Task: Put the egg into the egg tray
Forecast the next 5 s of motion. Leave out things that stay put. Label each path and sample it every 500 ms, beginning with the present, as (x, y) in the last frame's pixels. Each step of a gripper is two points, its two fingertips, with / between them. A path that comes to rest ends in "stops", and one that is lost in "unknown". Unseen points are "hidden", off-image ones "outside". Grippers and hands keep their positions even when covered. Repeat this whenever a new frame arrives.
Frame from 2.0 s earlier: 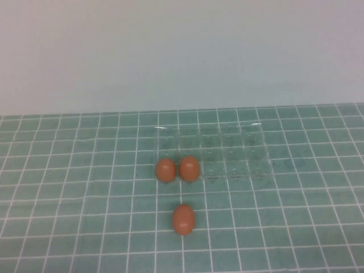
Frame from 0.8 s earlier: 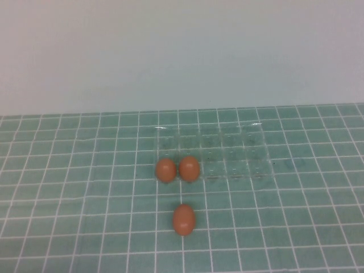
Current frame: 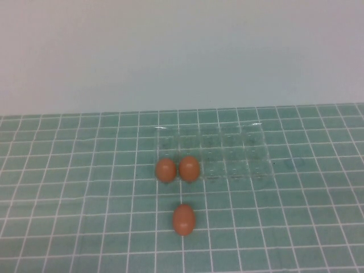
robot's right gripper: outside outside outside (328, 192)/(328, 192) (256, 189)/(256, 189) (199, 186)/(200, 186) (179, 208)/(204, 198) (170, 217)/(195, 210) (170, 214)/(201, 207) (169, 221)/(199, 214) (168, 217)/(198, 210)

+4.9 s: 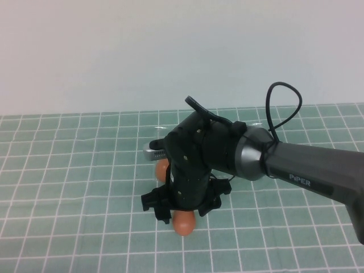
brown egg: (184, 220) (184, 220) (187, 221) (188, 223) (202, 168) (237, 118) (238, 121) (240, 124) (228, 124) (218, 135) (216, 142)
robot's right gripper: (168, 218)/(198, 211) (170, 222)/(200, 215) (173, 220)/(195, 215) (174, 223)/(196, 217) (185, 167)/(207, 157) (214, 111)/(240, 99) (240, 113)/(264, 98) (229, 132)/(250, 125) (216, 126)/(234, 110) (205, 138)/(222, 125) (204, 144)/(222, 135)

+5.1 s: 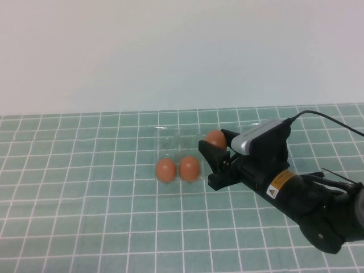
brown egg: (216, 143) (212, 150) (212, 164) (213, 168) stops
robot's right gripper: (203, 144)/(221, 135) (200, 149)/(216, 140) (202, 152)/(221, 144) (204, 146)/(219, 140) (236, 100)/(236, 100) (332, 102)/(332, 102) outside outside outside outside outside

